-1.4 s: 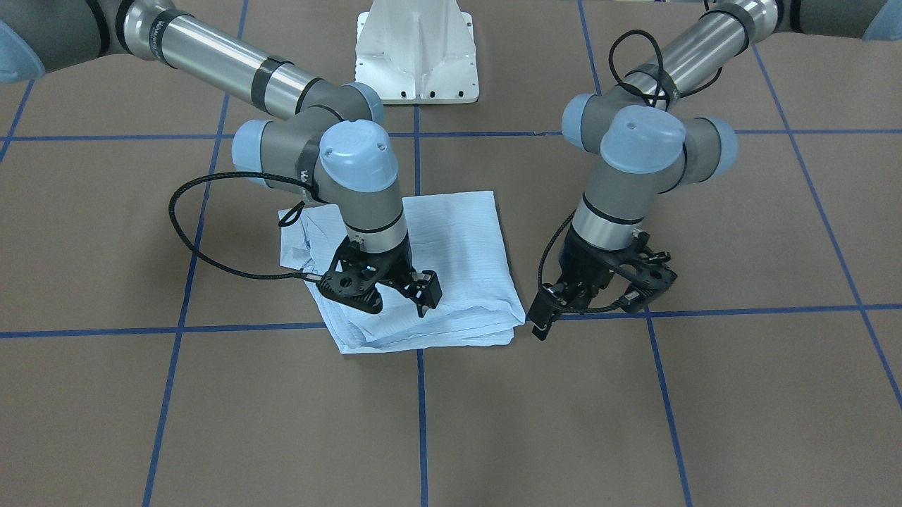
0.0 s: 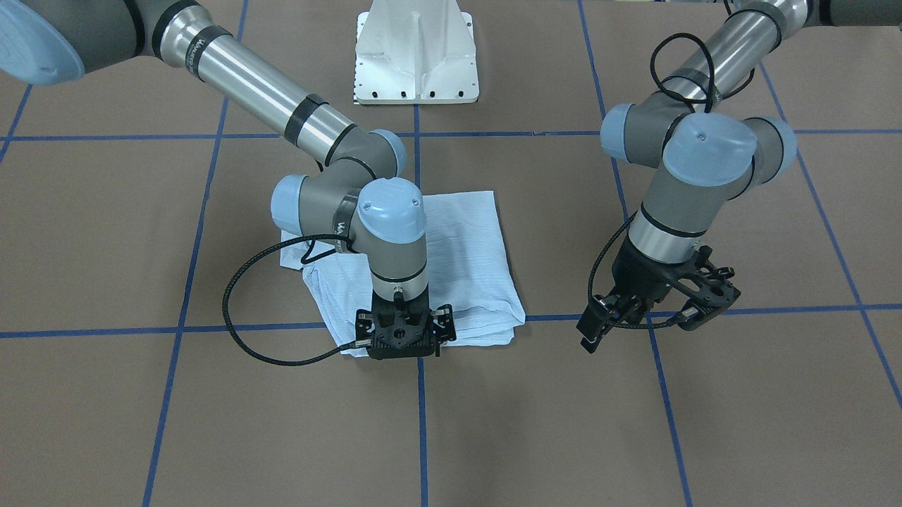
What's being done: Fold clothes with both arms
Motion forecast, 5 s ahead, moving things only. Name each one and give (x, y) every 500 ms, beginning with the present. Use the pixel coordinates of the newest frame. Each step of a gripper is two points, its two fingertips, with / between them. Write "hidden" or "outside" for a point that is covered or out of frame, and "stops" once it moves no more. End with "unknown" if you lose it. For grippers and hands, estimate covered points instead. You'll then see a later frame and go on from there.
robot's left gripper: (628, 326)/(587, 348) (634, 323)/(591, 342) (748, 304)/(693, 304) outside/(848, 269) outside outside outside outside outside/(900, 196) outside outside
robot's right gripper: (431, 361)/(377, 364) (369, 399)/(308, 406) (156, 410)/(81, 426) outside outside outside outside stops

